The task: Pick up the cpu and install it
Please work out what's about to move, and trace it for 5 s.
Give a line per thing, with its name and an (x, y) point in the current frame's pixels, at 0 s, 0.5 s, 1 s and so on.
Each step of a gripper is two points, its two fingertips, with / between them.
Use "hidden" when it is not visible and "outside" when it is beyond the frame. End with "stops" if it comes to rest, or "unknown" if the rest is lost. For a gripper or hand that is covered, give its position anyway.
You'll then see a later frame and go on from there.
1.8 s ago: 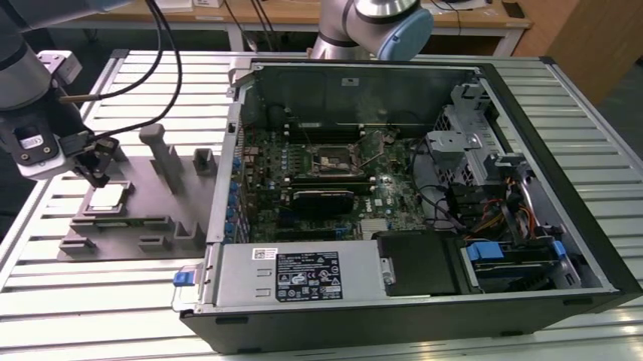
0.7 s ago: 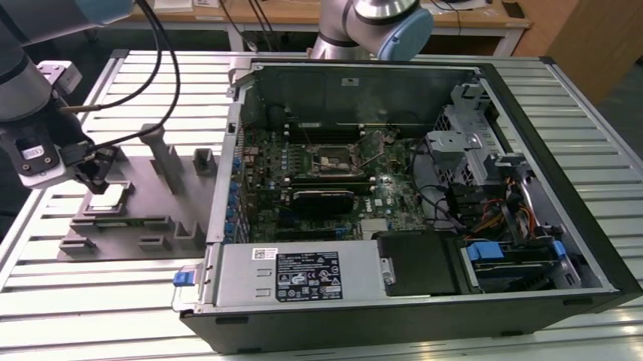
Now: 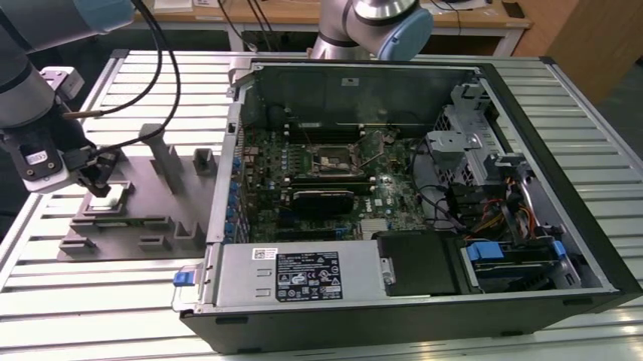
gripper: (106, 193)/(106, 193) (107, 194)/(107, 194) (107, 194)/(107, 194) (110, 195)/(104, 195) (117, 194)/(96, 194) (122, 194)/(90, 193) stops

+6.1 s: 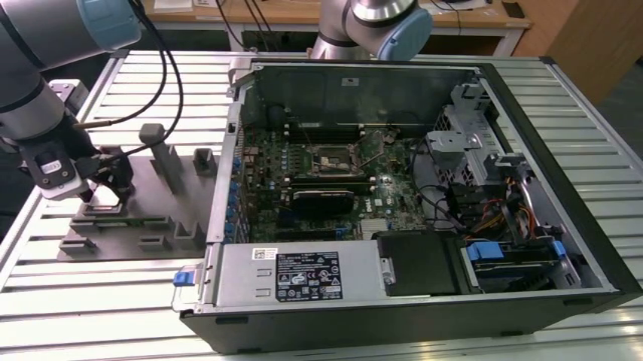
silver square CPU: (106, 198) (106, 198) (106, 198) (106, 198) (106, 198) (106, 198) (106, 198) (106, 197) (104, 195) (101, 191) (97, 187)

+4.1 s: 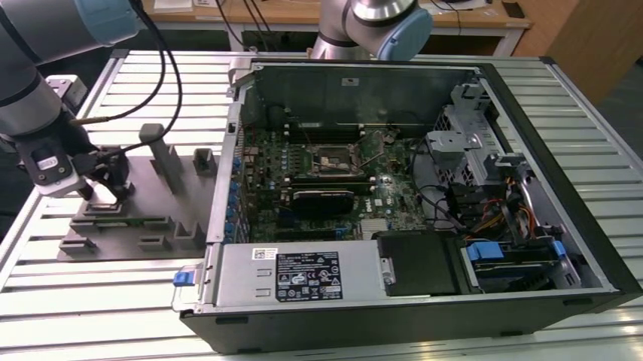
silver square CPU: (103, 195) (100, 190) (96, 186) (93, 181) (89, 177) (86, 172) (82, 167) (79, 162) (74, 157) (70, 152) (68, 149)
gripper: (122, 195)/(95, 195) (120, 192)/(92, 192) (117, 188)/(89, 189) (112, 182)/(84, 182) (109, 177)/(80, 177) (106, 172)/(76, 173) (103, 168)/(73, 168) (100, 163)/(69, 163) (96, 158)/(65, 158) (93, 152)/(61, 153) (90, 148)/(58, 149)

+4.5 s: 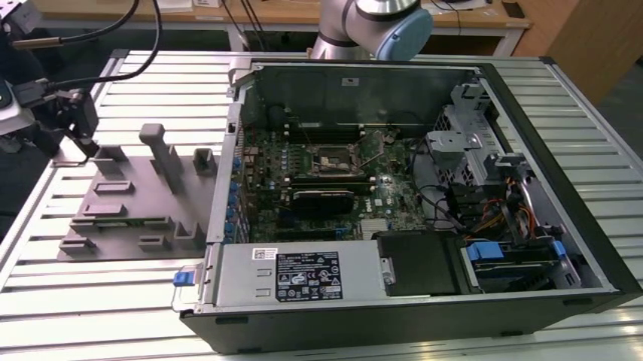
silver square CPU: (70, 152) (68, 149) (65, 145) (62, 141) (59, 137) (55, 133) (52, 129) (49, 126) (46, 122) (43, 118) (40, 115)
gripper: (93, 152)/(61, 153) (90, 148)/(58, 149) (88, 145)/(55, 146) (85, 140)/(52, 141) (82, 136)/(49, 137) (80, 132)/(46, 133) (77, 128)/(43, 130) (75, 125)/(40, 126) (72, 121)/(37, 122) (69, 116)/(34, 118) (67, 113)/(32, 114)

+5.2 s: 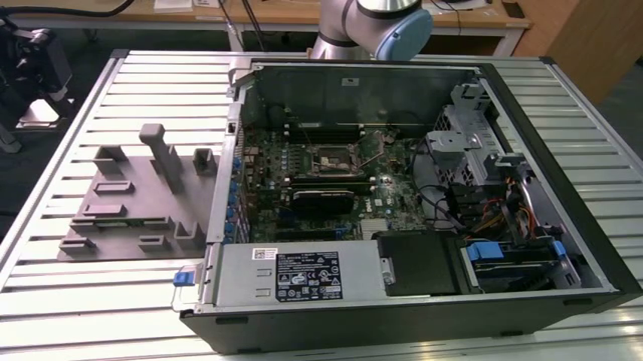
silver square CPU: (39, 114) (43, 114) (48, 114) (52, 114) (56, 113) (61, 113) (65, 113) (69, 113) (74, 113) (79, 113) (85, 112)
gripper: (67, 113)/(32, 114) (69, 113)/(33, 114) (73, 113)/(38, 114) (78, 113)/(42, 114) (83, 113)/(47, 114) (87, 113)/(52, 114) (91, 113)/(56, 114) (95, 113)/(60, 114) (100, 113)/(64, 114) (105, 113)/(69, 114) (110, 113)/(75, 114)

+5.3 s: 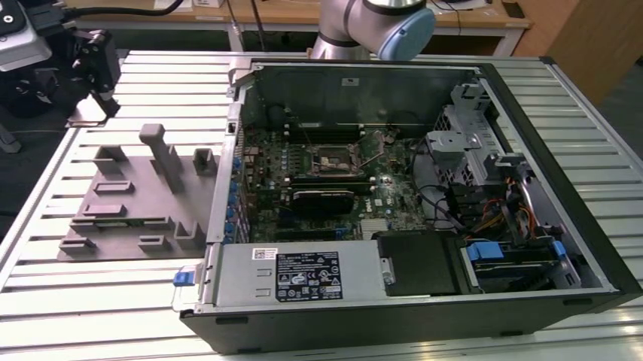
silver square CPU: (88, 112) (94, 112) (99, 112) (104, 111) (111, 111) (116, 111) (121, 111) (126, 111) (131, 111) (138, 111) (143, 111)
gripper: (113, 113)/(78, 114) (118, 113)/(83, 114) (124, 112)/(88, 114) (129, 112)/(94, 114) (134, 112)/(99, 114) (139, 112)/(104, 114) (144, 112)/(109, 114) (149, 112)/(114, 114) (155, 112)/(120, 114) (161, 112)/(126, 114) (167, 112)/(132, 113)

